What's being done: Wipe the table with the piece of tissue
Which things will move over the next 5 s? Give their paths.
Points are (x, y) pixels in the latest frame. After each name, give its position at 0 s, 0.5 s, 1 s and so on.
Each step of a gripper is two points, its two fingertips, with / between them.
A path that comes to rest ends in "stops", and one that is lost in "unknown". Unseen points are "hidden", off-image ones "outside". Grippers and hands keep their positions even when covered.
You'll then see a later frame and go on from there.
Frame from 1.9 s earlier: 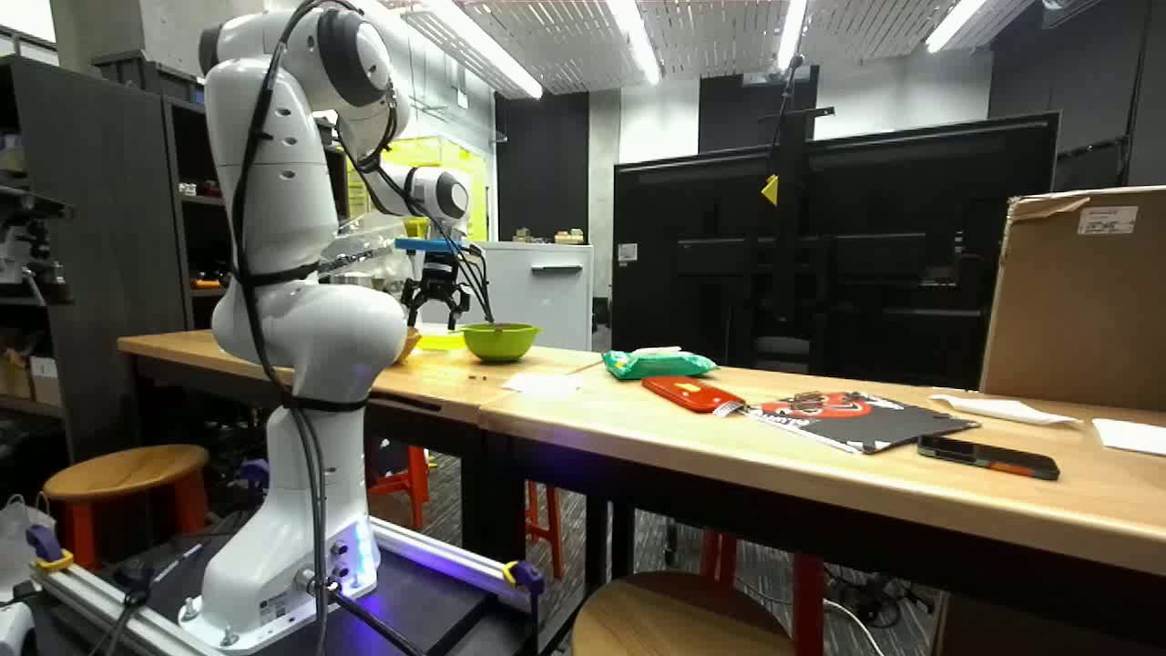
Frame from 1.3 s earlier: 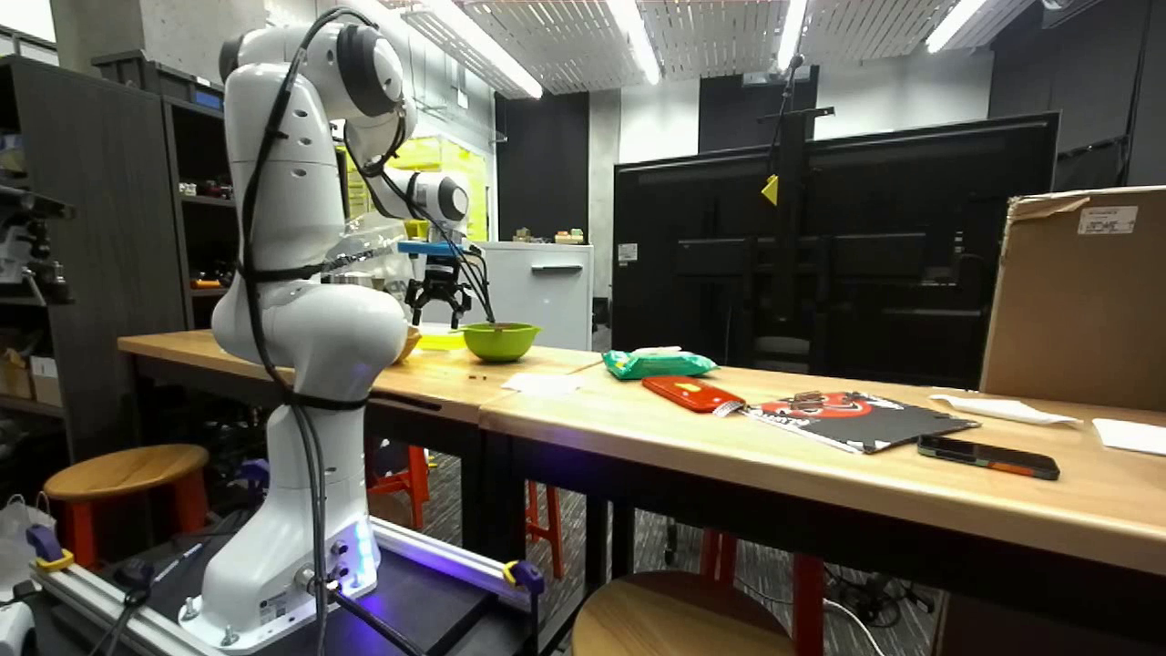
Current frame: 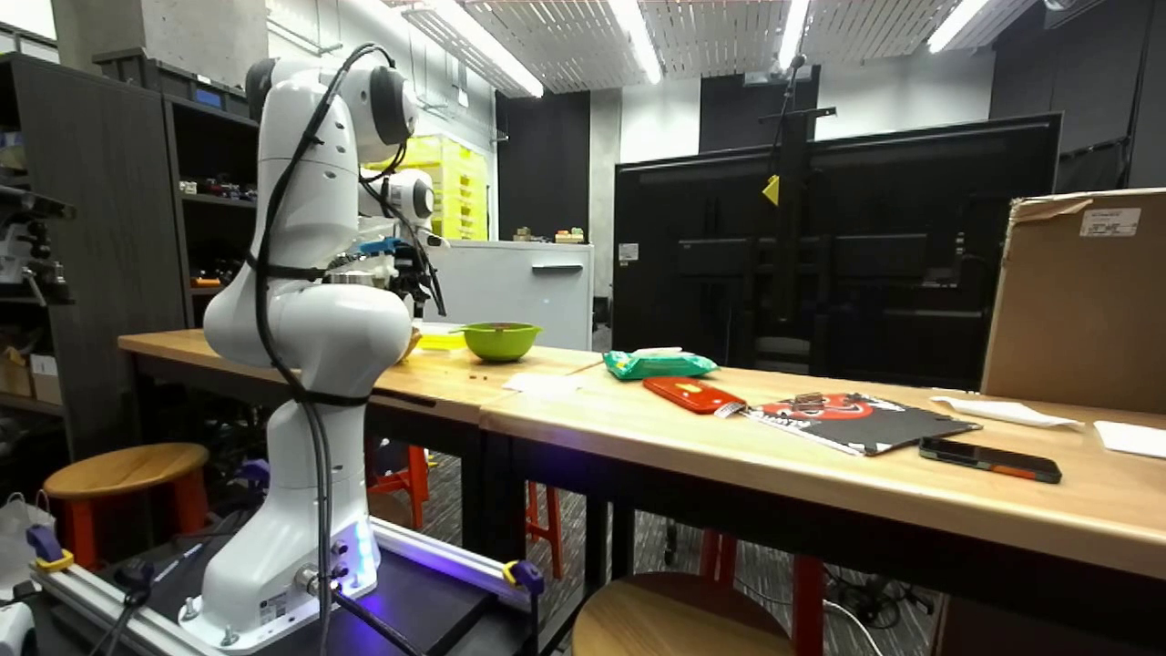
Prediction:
gripper: (417, 318)/(398, 317) (423, 335)/(411, 332) (425, 358)/(421, 349) (432, 363)/(435, 350) (446, 345)/(447, 334) (473, 338)/(470, 328) (486, 337)/(480, 326) (486, 337)/(479, 326) (491, 340)/(483, 328) (522, 340)/(520, 325) (535, 342)/(534, 325)

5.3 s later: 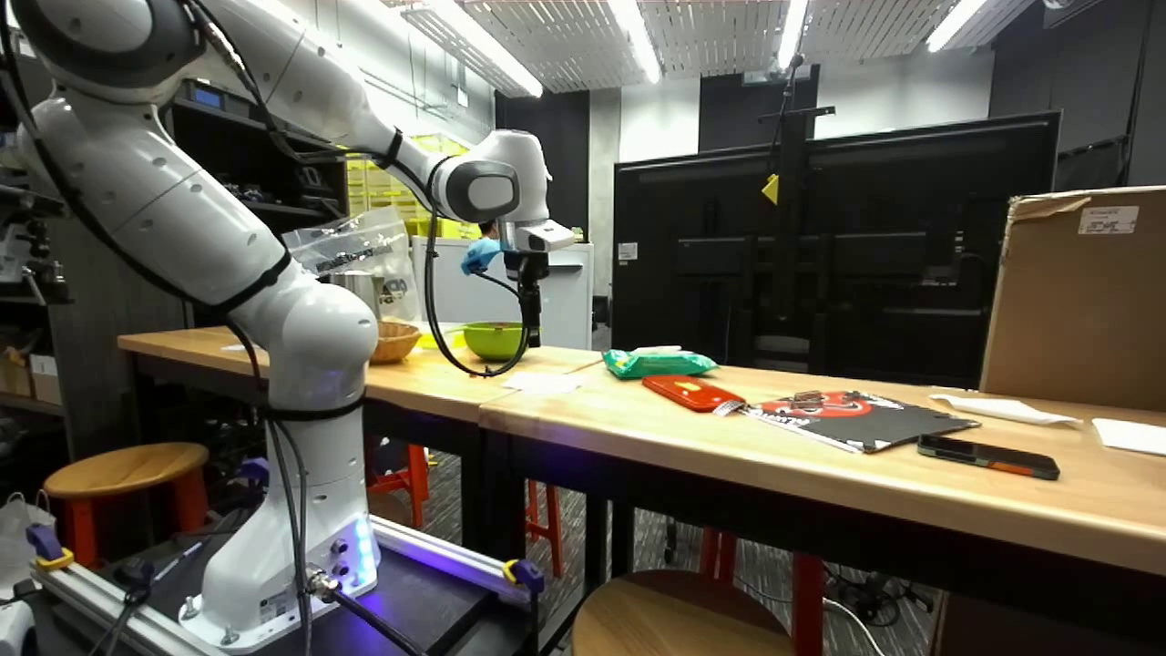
gripper: (534, 346)/(533, 329) (531, 347)/(531, 328) (535, 347)/(537, 328) (541, 359)/(545, 340) (547, 367)/(550, 350) (544, 381)/(548, 364) (546, 384)/(548, 377) (548, 381)/(548, 381) (546, 381)/(546, 381) (537, 381)/(537, 381) (529, 379)/(529, 379)

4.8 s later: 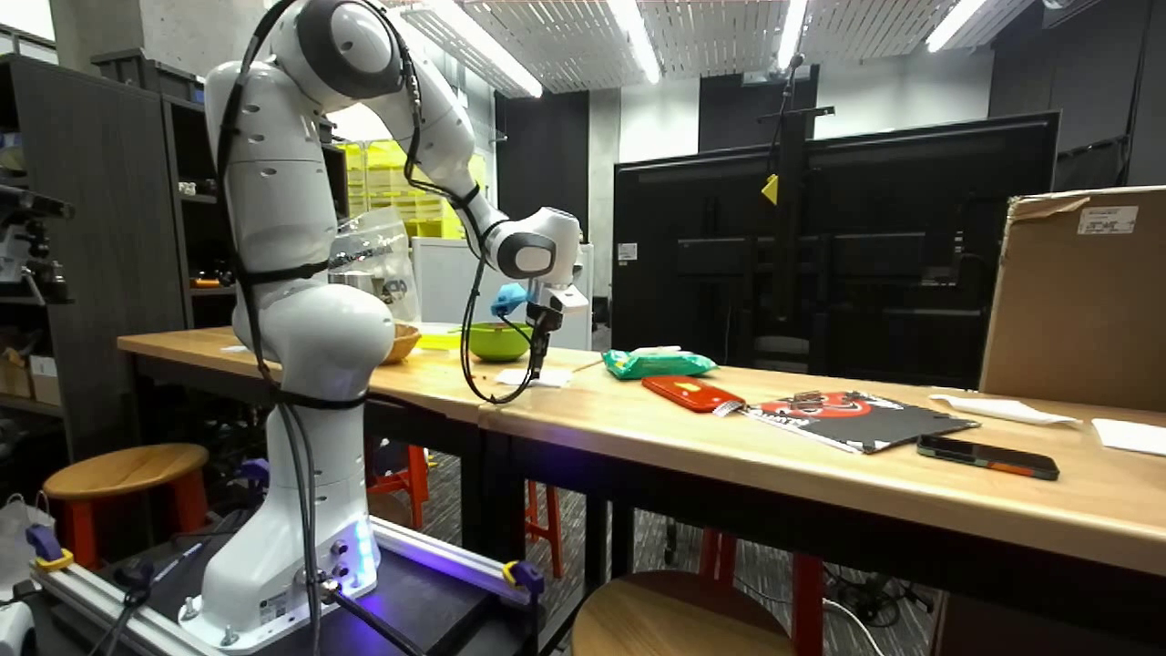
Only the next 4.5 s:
white tissue: (532, 377) (520, 375) (506, 375) (492, 374) (477, 374) (464, 374) (448, 374) (453, 377) (457, 380) (461, 383)
gripper: (534, 380)/(534, 380) (520, 378)/(520, 378) (512, 377)/(512, 377) (499, 376)/(499, 376) (477, 375)/(477, 375) (463, 375)/(463, 375) (448, 377)/(448, 376) (449, 379)/(449, 379) (454, 382)/(454, 382) (461, 384)/(462, 383)

